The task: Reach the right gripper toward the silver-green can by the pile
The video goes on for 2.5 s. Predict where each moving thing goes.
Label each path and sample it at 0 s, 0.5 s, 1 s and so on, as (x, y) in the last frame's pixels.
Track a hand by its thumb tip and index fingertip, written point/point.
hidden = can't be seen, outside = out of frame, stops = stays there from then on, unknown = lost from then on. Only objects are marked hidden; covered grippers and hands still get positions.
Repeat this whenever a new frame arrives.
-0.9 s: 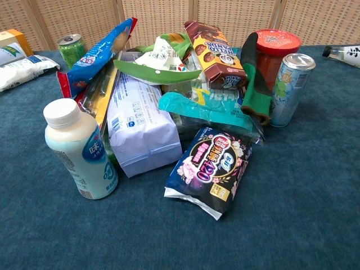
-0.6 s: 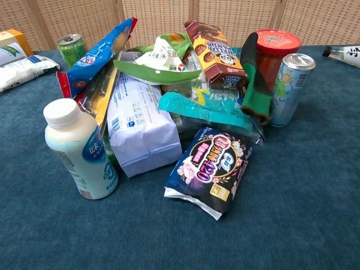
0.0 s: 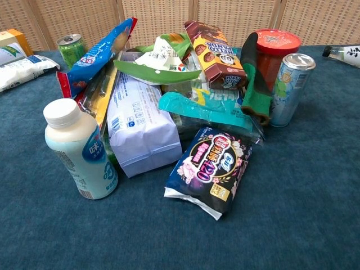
light blue and silver drink can: (290, 90) (290, 90) (290, 90) (286, 89) (309, 94) (331, 17)
green and black work glove: (255, 80) (255, 80) (255, 80) (252, 80) (256, 81) (270, 92)
right five-fingered robot hand: outside (322, 104)/(329, 51) (286, 100)/(294, 52) (265, 93)/(282, 47) (285, 82)/(299, 62) outside

